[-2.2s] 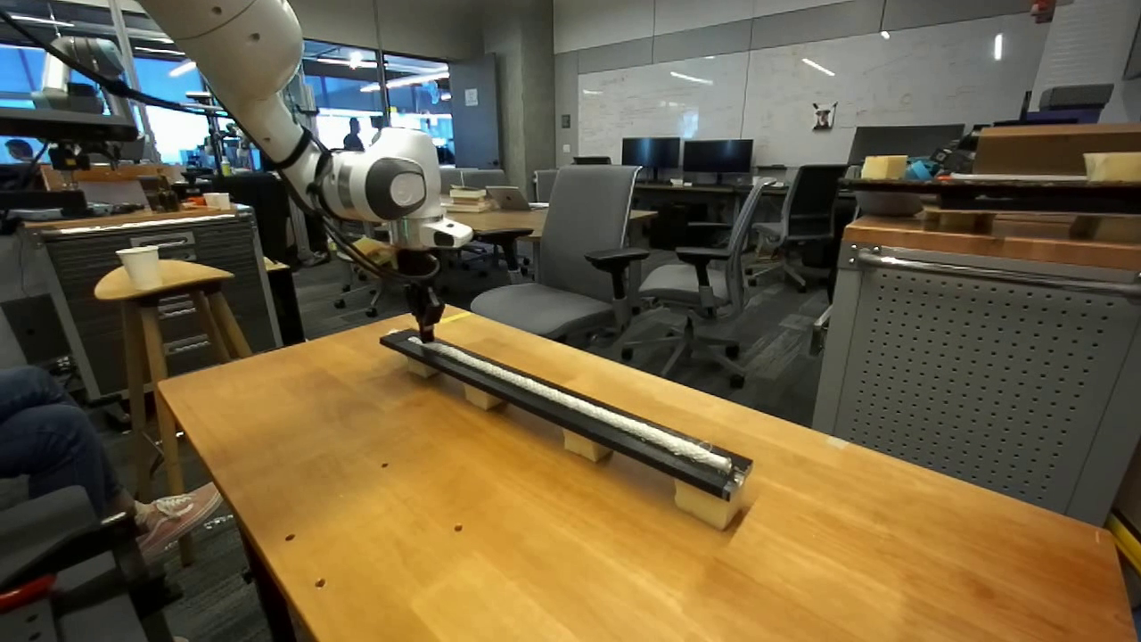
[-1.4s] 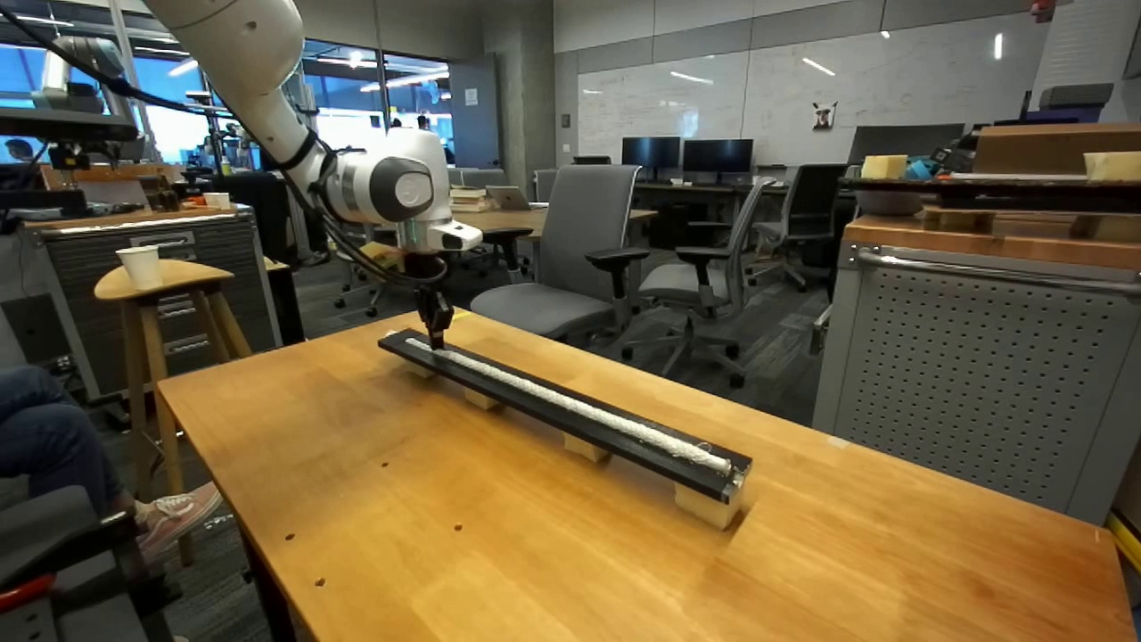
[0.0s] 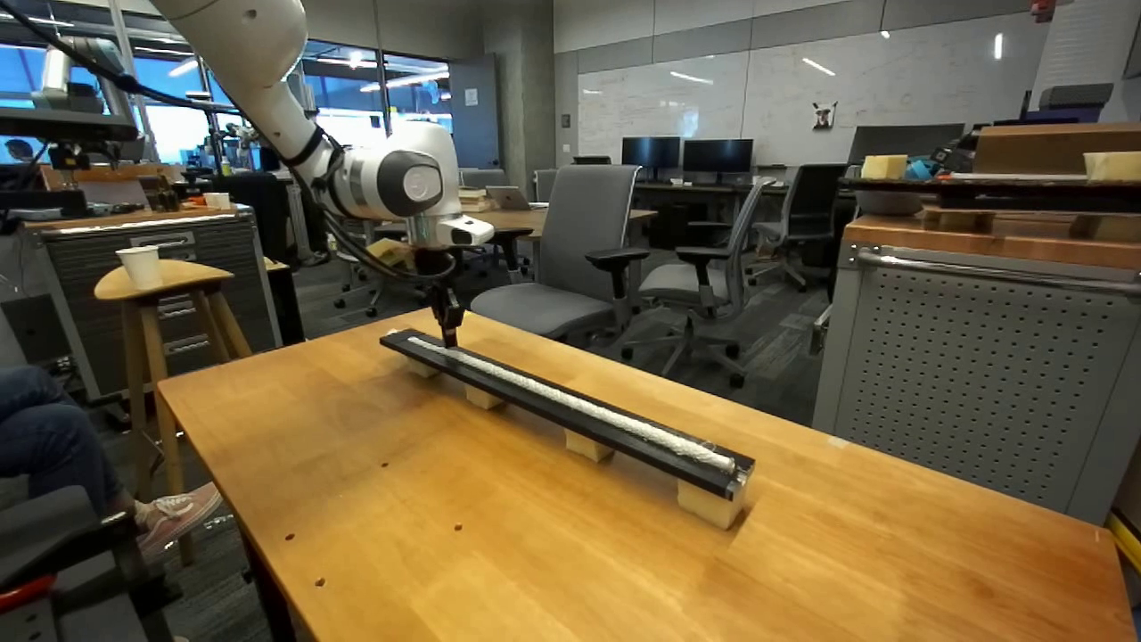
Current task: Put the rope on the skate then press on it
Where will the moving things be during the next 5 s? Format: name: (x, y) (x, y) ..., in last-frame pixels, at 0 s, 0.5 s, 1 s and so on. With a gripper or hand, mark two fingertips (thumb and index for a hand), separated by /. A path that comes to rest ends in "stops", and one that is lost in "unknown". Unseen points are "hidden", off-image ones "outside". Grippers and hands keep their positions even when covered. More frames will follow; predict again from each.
gripper: (452, 345)/(452, 345) (456, 351)/(456, 351) (456, 357)/(456, 357) (458, 357)/(458, 357) (458, 356)/(458, 356) (462, 355)/(462, 355) (467, 354)/(466, 353) (472, 364)/(472, 364) (473, 364)/(473, 364) (482, 362)/(482, 362) (488, 366)/(488, 365)

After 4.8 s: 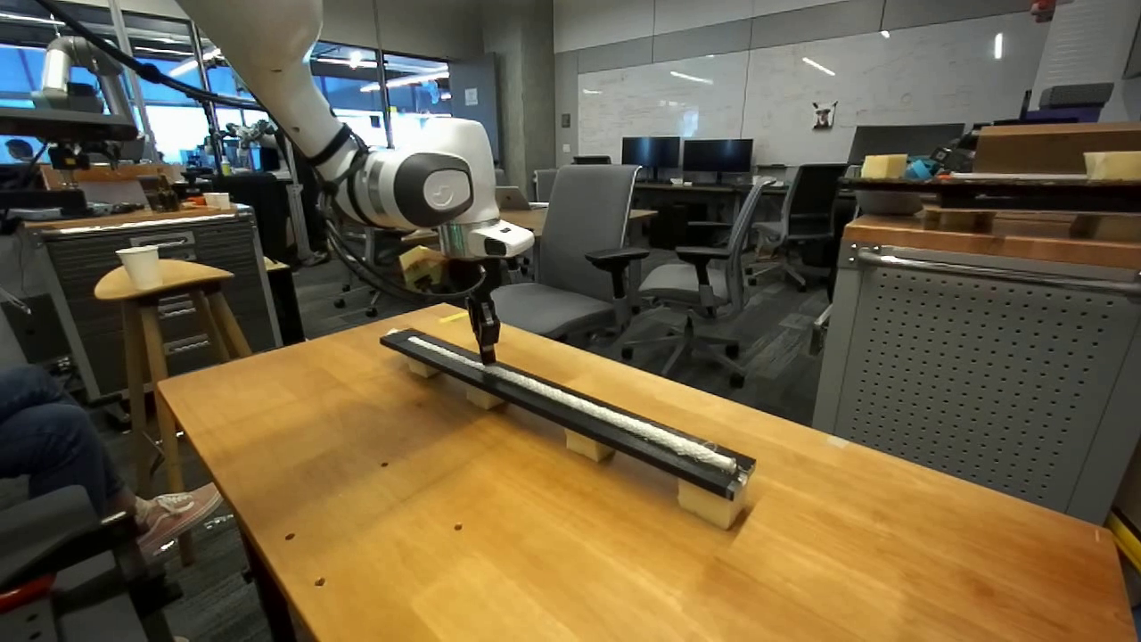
gripper: (489, 363)/(489, 362) (487, 370)/(486, 370) (489, 372)/(489, 371) (491, 370)/(491, 370) (510, 371)/(510, 371) (511, 375)/(511, 375) stops

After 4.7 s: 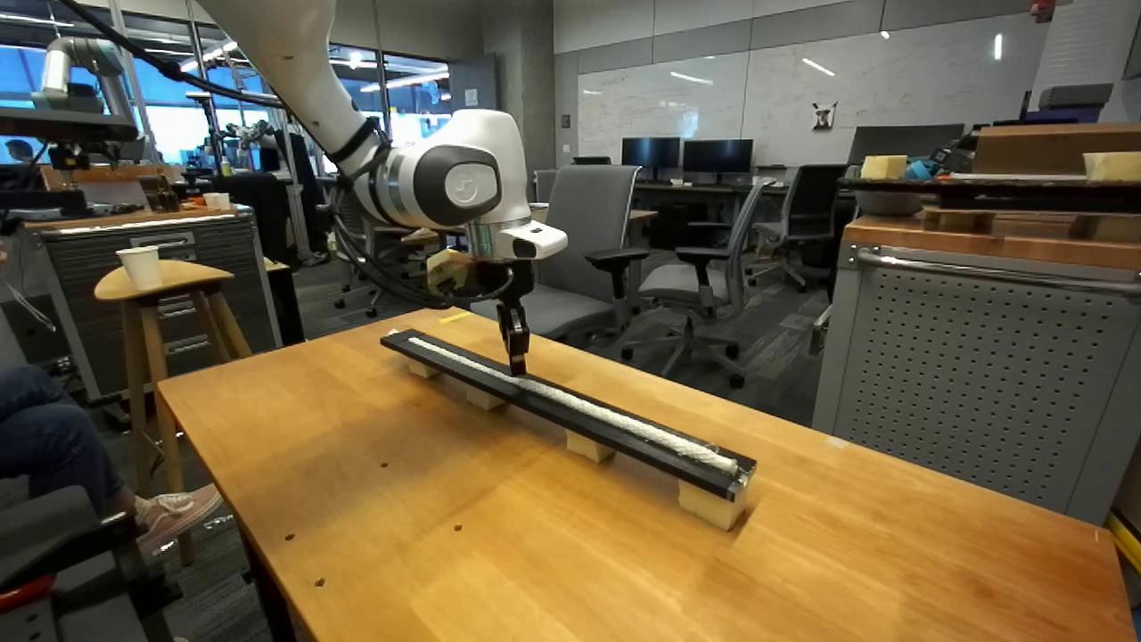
human hand: outside outside (11, 261)/(22, 265) (3, 239)/(12, 243) (6, 244)/(14, 248) (12, 264)/(23, 268) (25, 288)/(37, 289) (7, 259)/(15, 263) (2, 247)/(10, 252) outside outside
gripper: (519, 374)/(519, 374) (519, 377)/(519, 377) (521, 385)/(521, 385) (522, 384)/(522, 384) (536, 381)/(536, 380) (539, 386)/(538, 385) (542, 389)/(542, 389) (542, 389)/(542, 389) (547, 388)/(547, 388) stops

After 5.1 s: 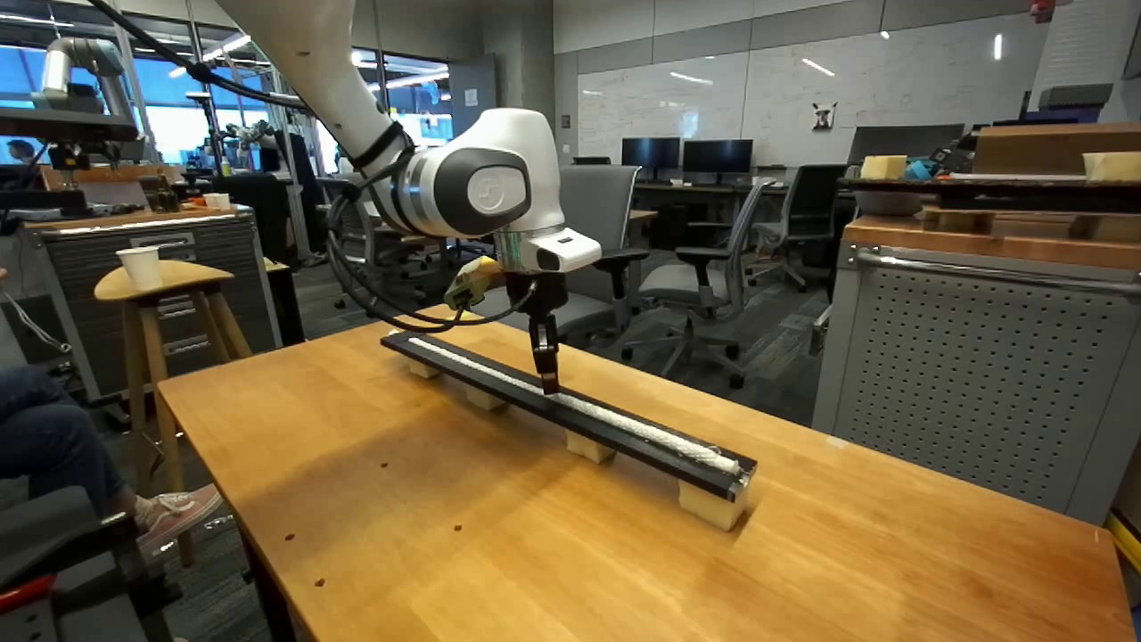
human hand: outside (2, 251)/(11, 257) (13, 265)/(23, 268) (29, 292)/(41, 292) (10, 260)/(20, 265) (3, 247)/(13, 257) (17, 258)/(28, 266) (30, 267)/(41, 275) (24, 267)/(35, 277) (18, 267)/(31, 279) (28, 282)/(40, 288)
gripper: (553, 392)/(553, 392) (554, 393)/(554, 393) (554, 393)/(554, 393) (548, 400)/(548, 400) (549, 399)/(549, 398) (556, 390)/(555, 390) (567, 396)/(566, 396) (571, 395)/(571, 395) (576, 404)/(576, 404) (578, 404)/(577, 404) (600, 400)/(600, 400)

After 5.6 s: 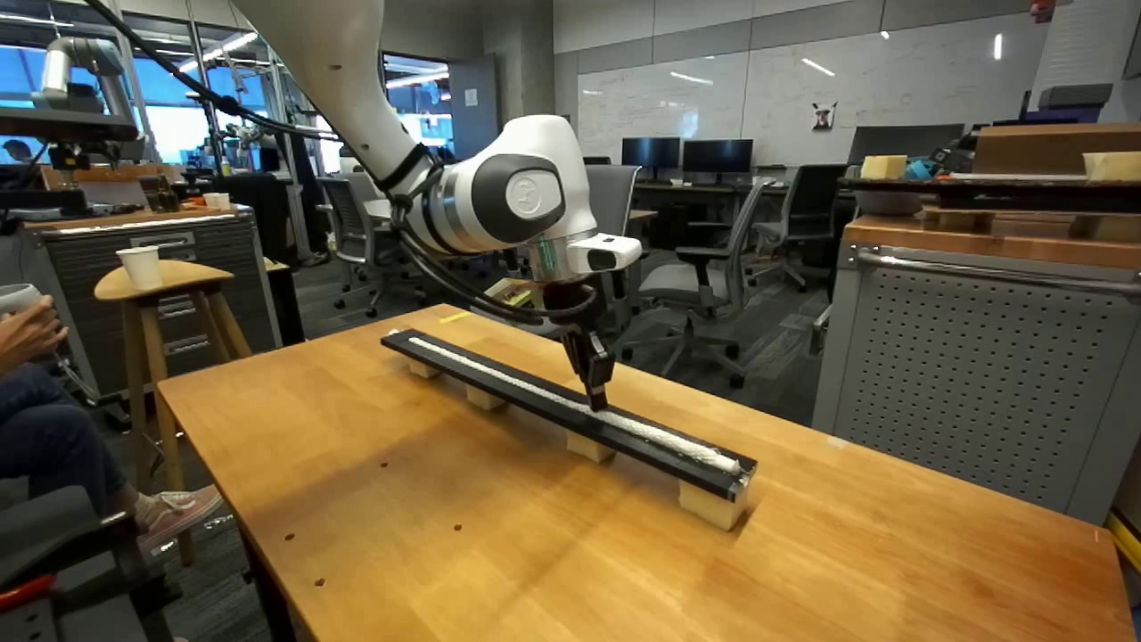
human hand: (39, 300)/(52, 300) (36, 304)/(48, 305) (11, 260)/(23, 271) (22, 273)/(35, 284) (43, 319)/(59, 321) (33, 298)/(47, 300) (18, 270)/(32, 281) (34, 281)/(50, 289) (51, 303)/(67, 308) (49, 302)/(63, 311) (28, 268)/(44, 283)
gripper: (600, 408)/(600, 408) (602, 413)/(601, 413) (604, 413)/(604, 413) (615, 417)/(615, 416) (614, 423)/(614, 423) (615, 424)/(615, 424) (619, 424)/(619, 423) (630, 424)/(629, 423) (630, 431)/(629, 431) (631, 431)/(631, 431) (639, 425)/(639, 424)

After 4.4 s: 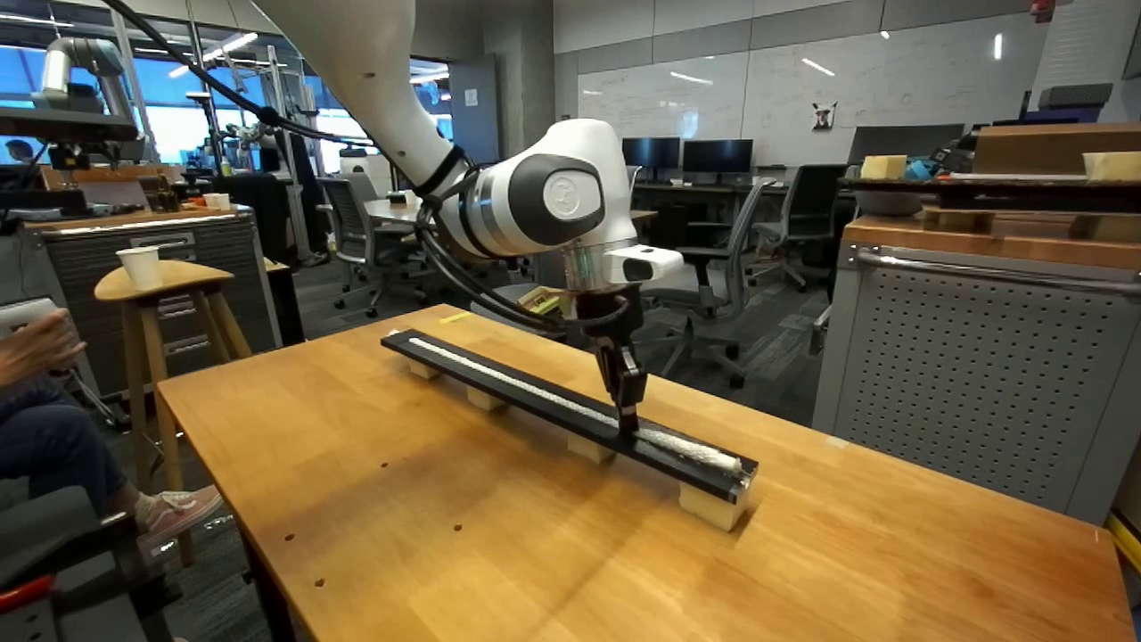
human hand: (55, 312)/(69, 319) (26, 266)/(42, 281) (36, 276)/(52, 291) (68, 323)/(84, 326) (67, 329)/(83, 333) (46, 292)/(62, 303) (50, 291)/(66, 301) (83, 329)/(99, 333) (76, 343)/(92, 346) (47, 309)/(63, 320) (40, 293)/(57, 305)
gripper: (631, 431)/(630, 431) (636, 427)/(635, 426) (656, 424)/(656, 423) (651, 433)/(651, 433) (650, 439)/(650, 439) (652, 436)/(652, 436) (666, 436)/(665, 435) (675, 442)/(674, 442) stops

